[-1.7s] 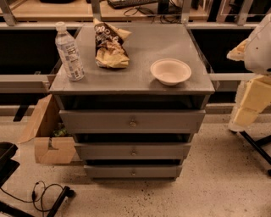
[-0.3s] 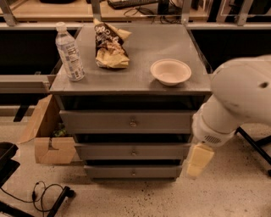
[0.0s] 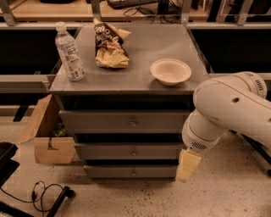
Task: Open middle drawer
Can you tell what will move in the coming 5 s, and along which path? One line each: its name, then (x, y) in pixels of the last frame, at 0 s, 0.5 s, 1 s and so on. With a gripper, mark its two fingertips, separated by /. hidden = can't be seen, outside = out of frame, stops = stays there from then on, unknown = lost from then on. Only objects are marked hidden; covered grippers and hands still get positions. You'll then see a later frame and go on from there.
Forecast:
grey drawer with round knob: (133, 147) (133, 147) (133, 147) (133, 147) (133, 147) (133, 147) (133, 147) (133, 148) (133, 148) (133, 153) (133, 156)
robot gripper: (181, 180)/(185, 125) (174, 181)/(178, 128) (162, 184)/(165, 135) (159, 180)/(161, 135) (158, 178)/(160, 135) (158, 176)/(159, 135) (156, 175)/(158, 135) (156, 173)/(158, 138) (157, 168)/(159, 143) (160, 165)/(161, 154) (162, 168)/(163, 157)

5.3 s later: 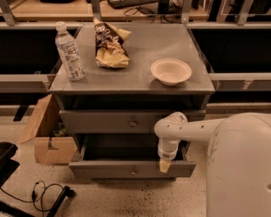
grey drawer with round knob: (133, 157) (133, 157) (133, 158) (133, 159) (133, 162) (132, 165) (132, 167) stops
robot gripper: (163, 171)/(165, 157) (161, 181)/(164, 144) (164, 187)/(166, 155) (166, 192)/(167, 168) (166, 190)/(166, 173) (166, 187)/(166, 178) (166, 189)/(166, 183) (167, 189)/(166, 183) (165, 195)/(166, 177) (163, 203)/(165, 167) (165, 211)/(167, 171)

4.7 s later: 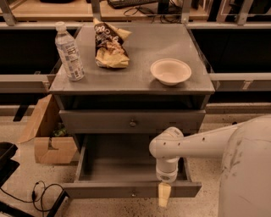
robot gripper: (163, 206)/(165, 163) (166, 214)/(168, 175) (169, 212)/(170, 183) (170, 206)/(170, 187) (171, 203)/(170, 187) (171, 201)/(170, 186) (170, 201)/(170, 186) (170, 201)/(170, 186) (170, 200)/(170, 186) stops

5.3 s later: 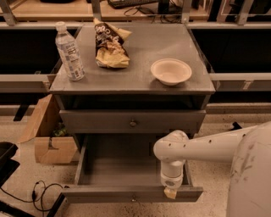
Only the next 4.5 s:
robot gripper: (171, 198)/(171, 187) (171, 196)/(171, 188) (171, 196)/(171, 188) (170, 195)/(170, 188) (170, 195)/(170, 188) (171, 194)/(171, 187) stops

